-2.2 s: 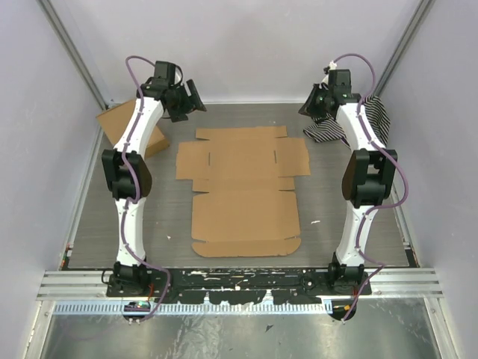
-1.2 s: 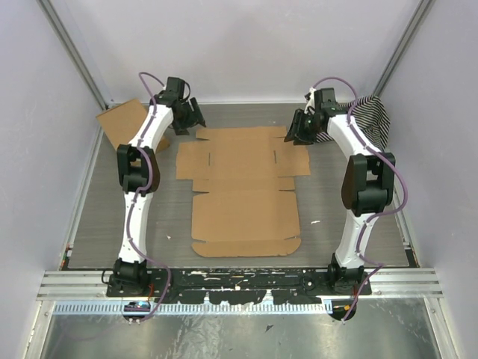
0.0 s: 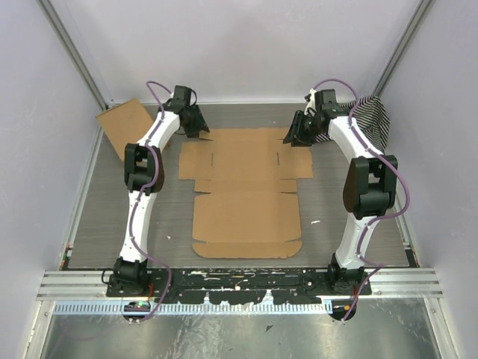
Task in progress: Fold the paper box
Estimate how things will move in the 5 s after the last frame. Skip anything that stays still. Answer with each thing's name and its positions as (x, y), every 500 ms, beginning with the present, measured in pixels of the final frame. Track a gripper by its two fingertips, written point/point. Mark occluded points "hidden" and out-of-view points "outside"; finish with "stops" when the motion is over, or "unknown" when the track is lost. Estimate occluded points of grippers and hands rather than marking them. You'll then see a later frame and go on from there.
brown cardboard box blank: (246, 191) (249, 192) (248, 195) (245, 196) (242, 196) (239, 200) (237, 209) (236, 214) stops
robot's left gripper: (200, 135)/(208, 131) (210, 132)/(210, 132) (207, 133)/(207, 133) (206, 128)/(206, 128) (206, 128)/(206, 128) (203, 129)/(203, 129) (204, 132)/(204, 132) (202, 148)/(210, 147) (205, 146)/(213, 146) (216, 154)/(224, 153) (213, 145)/(221, 144)
robot's right gripper: (284, 142)/(291, 145) (284, 142)/(291, 144) (287, 133)/(299, 138) (287, 131)/(296, 135) (286, 132)/(290, 134) (278, 133)/(280, 133) (274, 136)/(275, 137) (265, 147)/(270, 148) (261, 147)/(268, 148) (256, 150)/(263, 150) (256, 147)/(263, 148)

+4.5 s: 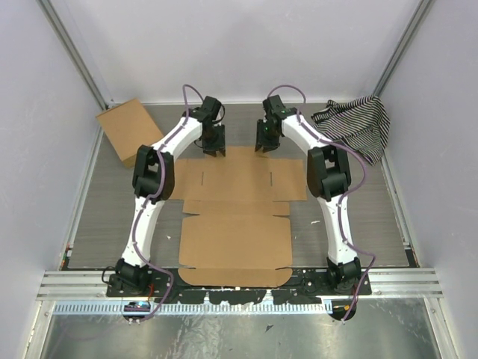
robot's left gripper: (216, 155)/(224, 154) (212, 143)/(220, 142) (179, 161)/(194, 158) (175, 205)/(190, 201) (182, 209)/(196, 203) (185, 208)/(193, 205) (192, 202)/(192, 202) (193, 202)/(193, 202) stops
robot's right gripper: (256, 151)/(263, 151) (256, 145)/(264, 146) (281, 153)/(298, 158) (278, 196)/(297, 203) (274, 202)/(292, 209) (273, 206)/(292, 213) (274, 205)/(292, 211) (275, 205)/(294, 210) (268, 198)/(286, 201) (275, 204)/(294, 205) (278, 205)/(298, 206)

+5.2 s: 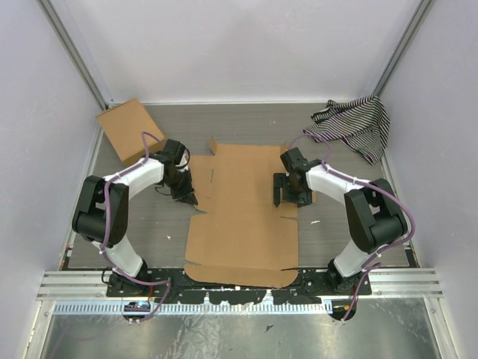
brown cardboard box blank: (243, 214) (243, 214) (243, 214) (242, 214) (246, 215) (250, 217) (250, 216) (247, 211) (242, 200) (242, 195) (243, 195)
robot's left gripper: (196, 203)/(196, 203) (196, 203)/(196, 203) (196, 204)/(196, 204) (194, 204)/(194, 204) (200, 202)/(200, 202) (204, 203)/(204, 203) (204, 203)/(204, 203) (199, 200)/(199, 200) (194, 194)/(194, 194) (199, 183)/(202, 182) (208, 182)/(214, 179)
robot's right gripper: (278, 205)/(298, 206) (282, 204)/(302, 206) (278, 206)/(297, 207) (277, 205)/(295, 206) (261, 200)/(278, 201) (258, 206)/(274, 206) (255, 199)/(272, 200) (248, 179)/(264, 179) (274, 179)/(291, 181) (271, 184)/(286, 186) (263, 183)/(277, 185)

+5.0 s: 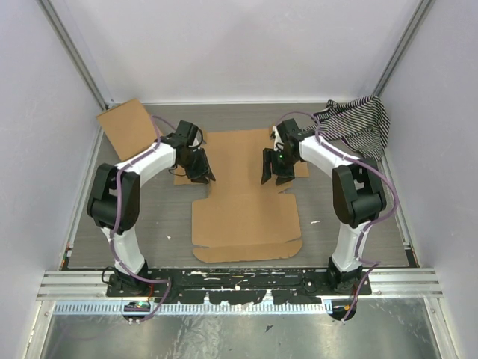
brown cardboard box blank: (243, 194) (243, 194) (243, 194) (243, 194) (243, 194) (243, 194) (243, 194) (243, 194) (244, 193) (245, 189) (233, 162)
robot's left gripper: (208, 182)/(214, 179) (216, 188)/(221, 185) (216, 188)/(221, 185) (216, 188)/(221, 186) (216, 188)/(220, 186) (214, 187)/(218, 185) (198, 136)/(204, 133) (195, 139)/(201, 136) (196, 135)/(202, 133) (200, 129)/(200, 129) (194, 96)/(194, 96)
robot's right gripper: (262, 183)/(276, 184) (260, 180)/(275, 182) (277, 174)/(293, 176) (273, 181)/(287, 183) (260, 182)/(274, 183) (258, 185)/(272, 186) (276, 150)/(291, 151) (282, 149)/(297, 151) (281, 148)/(295, 151) (279, 148)/(294, 151) (281, 123)/(296, 126)

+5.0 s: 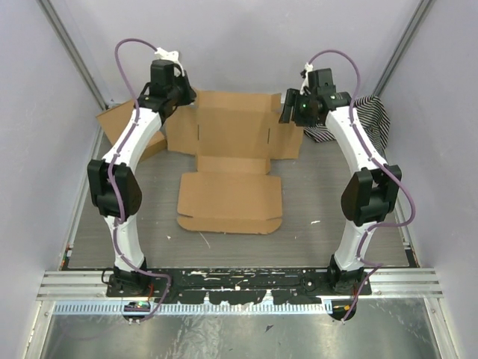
brown cardboard box blank: (232, 159) (237, 167) (237, 167) (238, 168) (243, 171) (242, 168) (237, 175) (235, 177) (233, 180) (232, 183) (231, 186)
robot's left gripper: (194, 94)/(194, 94) (200, 106)/(200, 106) (200, 106)/(200, 106) (204, 105)/(204, 105) (196, 102)/(203, 105) (191, 98)/(196, 99) (196, 124)/(199, 125) (192, 118)/(195, 118) (190, 119)/(196, 120) (193, 117)/(197, 118) (195, 122)/(196, 122)
robot's right gripper: (281, 122)/(297, 124) (284, 117)/(300, 119) (283, 116)/(298, 118) (290, 127)/(293, 127) (293, 130)/(294, 130) (291, 131)/(291, 131) (282, 134)/(282, 134) (279, 137)/(280, 137) (278, 139)/(278, 139) stops

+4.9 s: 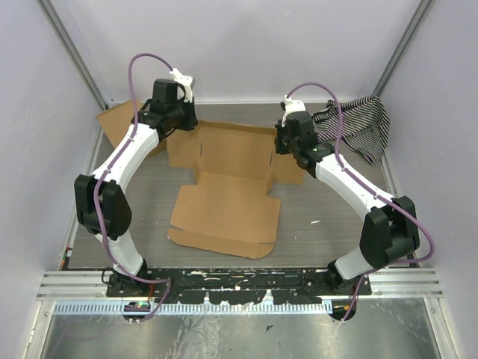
brown cardboard box blank: (231, 186) (230, 186) (227, 194) (217, 186) (210, 171) (212, 171) (213, 170) (212, 170) (213, 168) stops
robot's left gripper: (195, 122)/(196, 122) (192, 126)/(197, 127) (192, 134)/(192, 134) (186, 125)/(186, 125) (189, 123)/(189, 123) (191, 123)/(191, 123) (192, 129)/(192, 129) (193, 128)/(193, 128) (195, 129)/(195, 129) stops
robot's right gripper: (276, 141)/(277, 141) (276, 142)/(277, 142) (268, 136)/(281, 135) (309, 117)/(321, 119) (293, 155)/(301, 156) (276, 168)/(284, 166) (273, 172)/(282, 169) (264, 176)/(279, 168) (261, 171)/(277, 159) (255, 167)/(270, 155) (249, 159)/(264, 151)

